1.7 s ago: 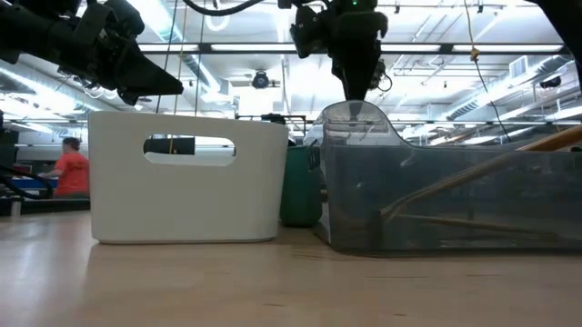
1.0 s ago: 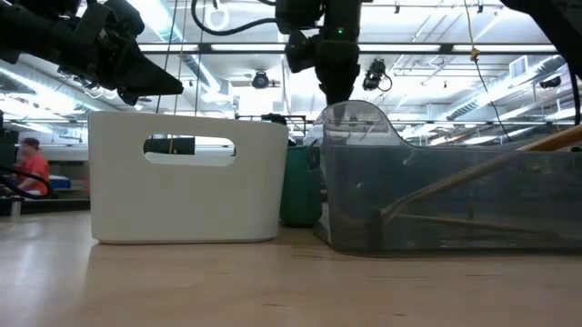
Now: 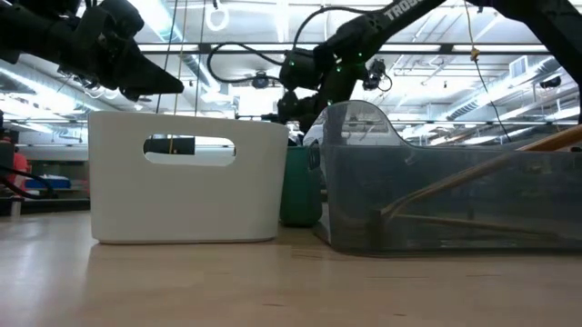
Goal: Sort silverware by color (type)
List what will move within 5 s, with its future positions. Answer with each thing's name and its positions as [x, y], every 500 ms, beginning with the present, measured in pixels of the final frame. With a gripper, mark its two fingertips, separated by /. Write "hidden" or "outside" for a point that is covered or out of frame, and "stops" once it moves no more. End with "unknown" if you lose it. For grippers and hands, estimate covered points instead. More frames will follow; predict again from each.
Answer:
fork with teal handle: hidden hidden hidden hidden hidden hidden hidden hidden [252, 130] [240, 118] [228, 106]
robot's left gripper: [183, 87]/[181, 84] [186, 85]/[186, 84] [187, 89]/[188, 89] [187, 89]/[188, 89] [187, 90]/[188, 90] [187, 91]/[187, 91] [187, 92]/[187, 92] [182, 105]/[182, 105] [179, 110]/[180, 110] [179, 109]/[180, 109] [177, 114]/[177, 114]
robot's right gripper: [298, 175]/[299, 175] [292, 179]/[293, 179] [310, 207]/[311, 207] [321, 215]/[322, 214] [327, 214]/[327, 214] [318, 202]/[318, 202] [289, 169]/[289, 169] [260, 136]/[260, 137] [233, 111]/[234, 112] [213, 93]/[213, 94] [203, 89]/[204, 90]

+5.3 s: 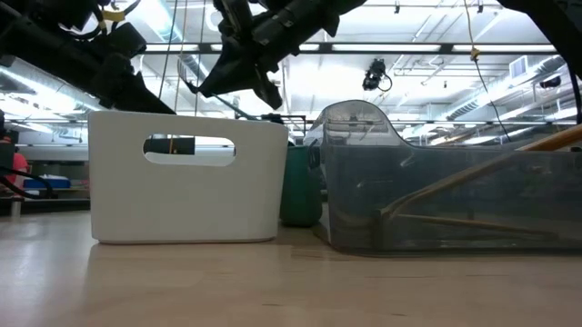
fork with teal handle: [221, 99] [216, 95] [206, 97] [214, 105] [230, 108] [235, 103] [236, 97] [231, 94] [235, 120] [227, 105] [220, 94]
robot's right gripper: [204, 89]/[204, 90] [188, 74]/[189, 75] [181, 83]/[182, 85] [187, 91]/[188, 92] [199, 99]/[200, 100] [204, 103]/[205, 104] [200, 94]/[201, 95] [184, 114]/[185, 115] [200, 134]/[201, 135] [212, 148]/[213, 149] [172, 101]/[173, 103]

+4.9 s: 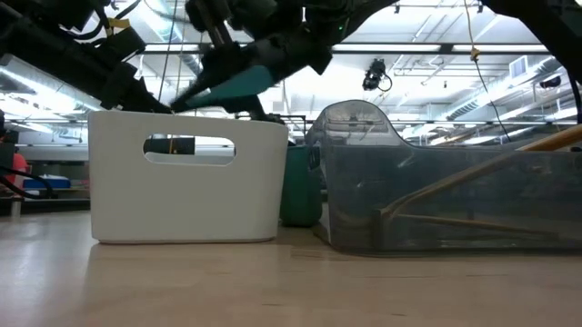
white plastic basket: [187, 177] [193, 176] [199, 175] [201, 171] [207, 170] [210, 176] stops
robot's left gripper: [174, 117]/[175, 117] [173, 118]/[174, 118] [173, 118]/[174, 118] [173, 119]/[174, 119] [173, 119]/[174, 119] [173, 119]/[174, 119] [173, 119]/[174, 119] [173, 119]/[174, 119] [169, 74]/[168, 72] [166, 81]/[165, 79] [156, 73]/[153, 69]
robot's right gripper: [180, 106]/[181, 107] [188, 126]/[189, 128] [187, 157]/[188, 159] [184, 162]/[185, 164] [186, 154]/[197, 169] [209, 132]/[220, 142] [285, 155]/[291, 155] [315, 132]/[319, 130] [320, 103]/[325, 103] [347, 79]/[350, 84] [392, 56]/[393, 66]

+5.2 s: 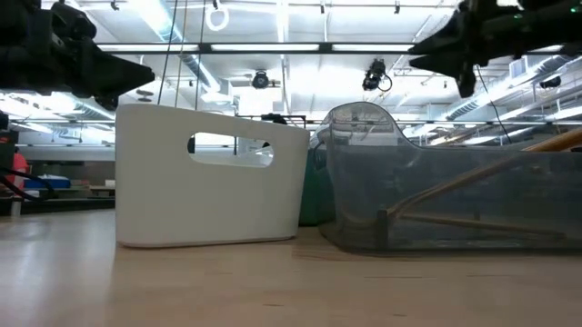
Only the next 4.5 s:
robot's right gripper: [405, 52]/[406, 63] [428, 75]/[429, 79] [435, 89]/[435, 89] stops

